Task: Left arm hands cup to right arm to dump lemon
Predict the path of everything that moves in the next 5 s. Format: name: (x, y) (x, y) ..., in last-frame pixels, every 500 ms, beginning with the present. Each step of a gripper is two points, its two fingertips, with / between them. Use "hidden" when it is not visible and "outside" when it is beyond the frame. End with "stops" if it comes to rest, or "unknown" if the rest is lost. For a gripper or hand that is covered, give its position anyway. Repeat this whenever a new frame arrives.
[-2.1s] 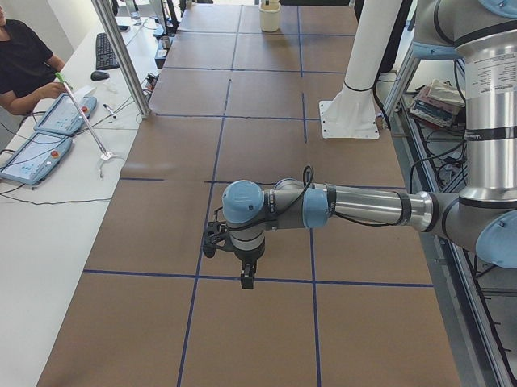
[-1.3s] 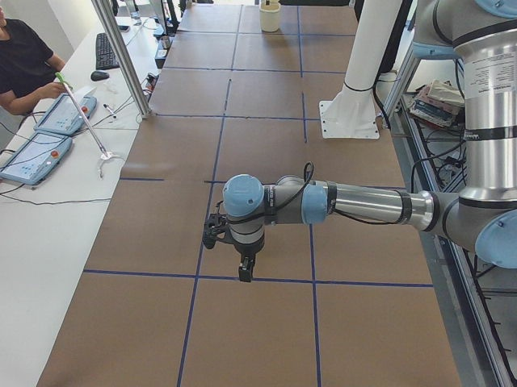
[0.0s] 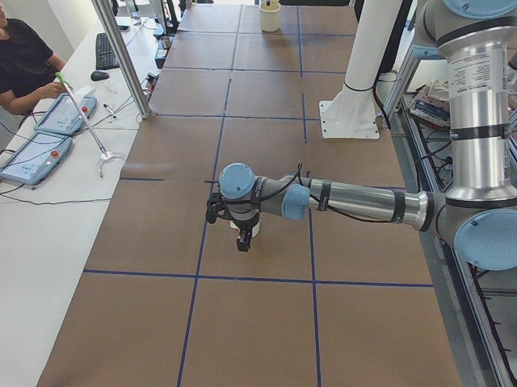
white mug: (248, 223) (248, 223) (248, 223) (244, 211) (236, 181) (228, 152) (228, 129) (227, 105) (228, 88) (233, 84) (242, 80)
robot's left gripper: (247, 247)/(253, 221) (244, 242)/(249, 218) (244, 241)/(249, 218) (248, 236)/(250, 225) (241, 197)/(241, 196) (234, 154)/(234, 153) (236, 112)/(236, 111) (236, 99)/(236, 98) (229, 89)/(229, 88) (236, 84)/(236, 84) (249, 81)/(248, 80)
robot's right gripper: (269, 8)/(268, 3) (269, 9)/(268, 4) (269, 11)/(268, 5) (269, 12)/(267, 6) (264, 30)/(259, 25) (257, 50)/(251, 44) (258, 67)/(251, 60) (260, 72)/(251, 65) (267, 80)/(258, 71) (266, 82)/(259, 72) (263, 80)/(256, 69)

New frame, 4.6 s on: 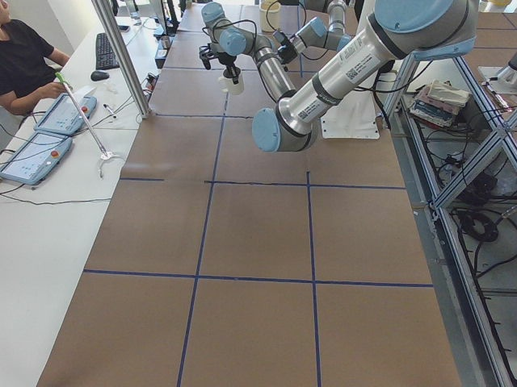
white mug: (233, 83) (244, 80) (252, 77) (255, 76) (258, 74) (257, 73) (256, 58) (255, 41) (254, 23) (259, 17) (264, 10)
robot's left gripper: (237, 84)/(237, 83) (250, 81)/(250, 80) (258, 78)/(258, 77) (262, 76)/(261, 76) (264, 75)/(264, 74) (268, 74)/(266, 70) (261, 72)/(256, 58) (257, 83)/(252, 67) (257, 87)/(251, 72) stops
robot's right gripper: (266, 82)/(258, 71) (263, 80)/(256, 69) (262, 80)/(255, 69) (262, 81)/(255, 70) (262, 81)/(255, 71) (261, 82)/(255, 72) (260, 80)/(255, 69) (254, 57)/(251, 46) (253, 34)/(252, 28) (259, 26)/(258, 23) (267, 15)/(266, 14)

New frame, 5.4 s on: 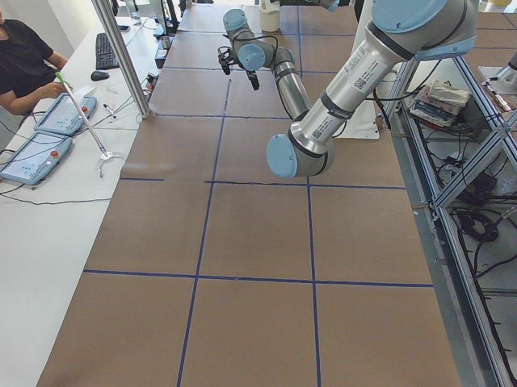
robot's left gripper: (257, 90)/(251, 74) (256, 91)/(250, 76) (256, 91)/(250, 76) (256, 91)/(250, 75) (256, 90)/(250, 74) (255, 88)/(249, 72) (256, 87)/(249, 71) (256, 86)/(250, 71) (256, 86)/(250, 71) (255, 85)/(249, 69) (251, 81)/(245, 65)
robot's right gripper: (270, 5)/(270, 10) outside/(268, 9) outside/(265, 5) outside outside outside outside outside/(258, 1) outside/(246, 4) (231, 0)/(236, 13) (229, 27)/(232, 30)

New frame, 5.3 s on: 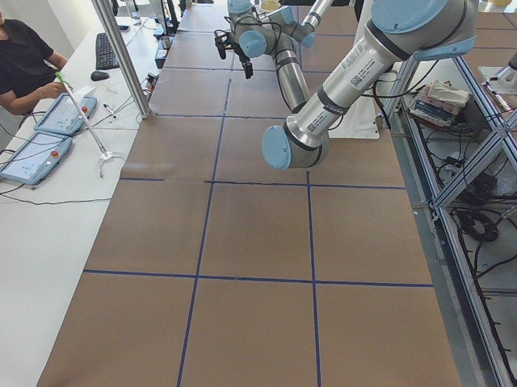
white mug: hidden hidden hidden (246, 70) (246, 70) (246, 70) (246, 70) (246, 69) (246, 73) (246, 87) (246, 102)
robot's left gripper: (248, 78)/(243, 62) (242, 68)/(236, 52) (239, 66)/(234, 52) (247, 70)/(243, 58) (250, 71)/(247, 64) (250, 73)/(247, 66) (249, 70)/(248, 69) (249, 69)/(249, 69) (249, 66)/(249, 65) (243, 60)/(242, 59) (244, 85)/(244, 84)
robot's right gripper: (230, 45)/(231, 43) (235, 69)/(235, 62) (243, 78)/(241, 68) (245, 79)/(243, 68) (245, 79)/(244, 68) (245, 78)/(244, 67) (245, 78)/(243, 67) (247, 80)/(245, 68) (249, 84)/(247, 71) stops

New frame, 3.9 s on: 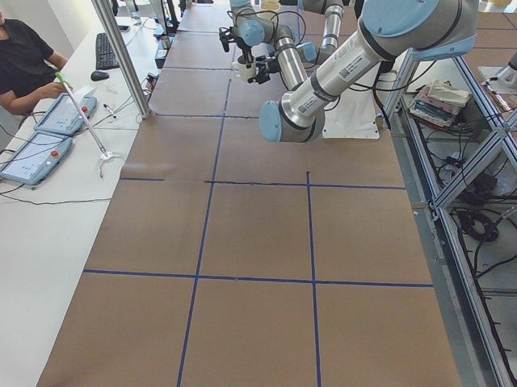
white mug: (246, 69) (246, 83) (246, 98) (245, 117) (238, 163) (236, 196) (239, 212) (245, 217) (250, 220) stops
robot's left gripper: (249, 68)/(249, 67) (244, 59)/(244, 58) (243, 75)/(243, 74) (249, 119)/(249, 118) (239, 166)/(239, 165) (233, 206)/(233, 204) (244, 223)/(243, 222) (249, 225)/(249, 224) (249, 226)/(249, 217) (237, 225)/(238, 202) (225, 239)/(231, 214)
robot's right gripper: (248, 83)/(246, 70) (249, 86)/(247, 73) (249, 85)/(247, 73) (247, 82)/(245, 70) (243, 72)/(241, 61) (240, 57)/(238, 47) (240, 44)/(239, 35) (240, 32)/(239, 24) (241, 27)/(240, 19) (246, 17)/(245, 10) (269, 9)/(267, 3)

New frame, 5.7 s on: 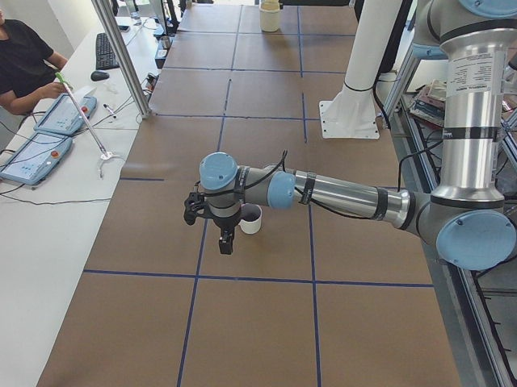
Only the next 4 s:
robot's left gripper: (229, 250)/(234, 224) (230, 258)/(234, 230) (240, 266)/(243, 238) (246, 260)/(247, 232) (246, 259)/(247, 231) (246, 262)/(248, 233) (249, 267)/(252, 239) stops
robot's right gripper: (282, 11)/(282, 5) (281, 9)/(281, 4) (280, 9)/(281, 3) (280, 9)/(280, 3) (277, 9)/(277, 3) (274, 8)/(274, 2) stops

